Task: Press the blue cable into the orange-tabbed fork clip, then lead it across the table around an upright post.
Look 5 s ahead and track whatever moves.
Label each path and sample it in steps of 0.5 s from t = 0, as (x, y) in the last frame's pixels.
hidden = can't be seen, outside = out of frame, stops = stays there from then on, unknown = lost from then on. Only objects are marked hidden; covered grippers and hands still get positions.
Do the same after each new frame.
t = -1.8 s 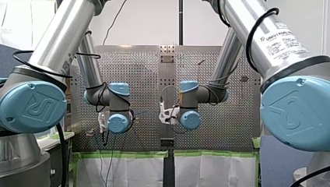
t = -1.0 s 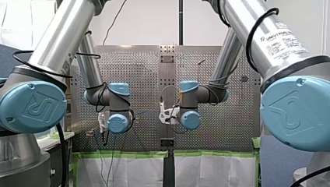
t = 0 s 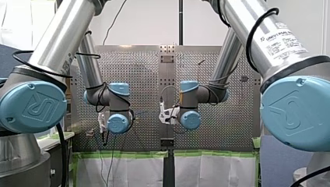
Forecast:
blue cable: (119, 142) (119, 142) (118, 143) (116, 146) (116, 145) (115, 146) (115, 148) stops
robot's left gripper: (130, 114) (130, 114) (129, 115) (127, 119) (127, 116) (125, 118) (123, 126) (122, 135) (117, 139) (119, 133) (119, 134)
robot's right gripper: (177, 110) (177, 110) (177, 112) (180, 131) (182, 134) (178, 121) (179, 130) (181, 141) (179, 139) stops

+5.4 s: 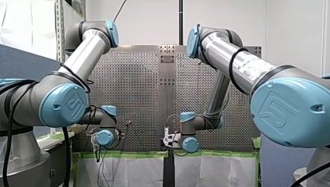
blue cable: (115, 150) (115, 150) (115, 149) (116, 148) (118, 146) (119, 145) (120, 144) (122, 143) stops
robot's left gripper: (119, 134) (118, 133) (118, 129) (120, 128) (119, 125) (117, 125) (117, 125) (115, 124) (115, 124) (111, 137) (116, 137)
robot's right gripper: (178, 136) (178, 136) (179, 136) (182, 136) (185, 134) (191, 128) (194, 126) (199, 125) (199, 126) stops

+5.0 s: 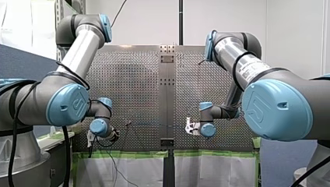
robot's left gripper: (116, 137) (118, 129) (122, 128) (123, 128) (129, 127) (135, 123) (136, 128) (138, 120) (138, 124) (138, 123) (140, 119)

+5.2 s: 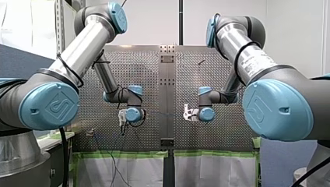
blue cable: (125, 141) (126, 138) (127, 136) (128, 134) (130, 132) (131, 130) (132, 129) (133, 128) (134, 128) (136, 127) (137, 127)
robot's left gripper: (143, 114) (150, 104) (156, 102) (160, 95) (163, 91) (166, 87) (169, 81) (171, 78) (173, 75) stops
robot's right gripper: (197, 115) (192, 101) (189, 83) (189, 65) (189, 57) (191, 49) (194, 48) (200, 48) (205, 49) (210, 49) (217, 55)

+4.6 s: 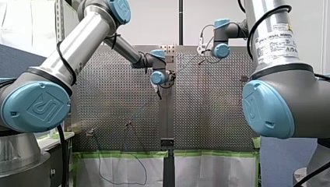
blue cable: (136, 127) (137, 127) (139, 127) (141, 126) (142, 124) (143, 123) (144, 122) (146, 121) (147, 119) (149, 118) (150, 117)
robot's right gripper: (212, 49) (218, 57) (222, 68) (226, 78) (226, 83) (226, 91) (225, 97) (225, 99) (225, 103) (226, 112) (226, 113)

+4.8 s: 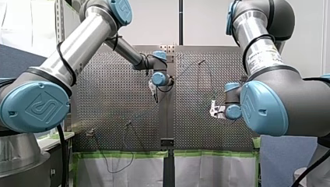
blue cable: (150, 117) (152, 116) (154, 114) (156, 113) (159, 111) (161, 110) (163, 109) (164, 109) (166, 110) stops
robot's left gripper: (171, 81) (171, 81) (171, 81) (171, 81) (171, 81) (171, 81) (172, 81) (173, 82) (172, 85) (175, 89) (175, 88)
robot's right gripper: (226, 113) (227, 119) (229, 124) (229, 130) (232, 136) (236, 141) (239, 142) (241, 146) (243, 146) (244, 150) (244, 150)

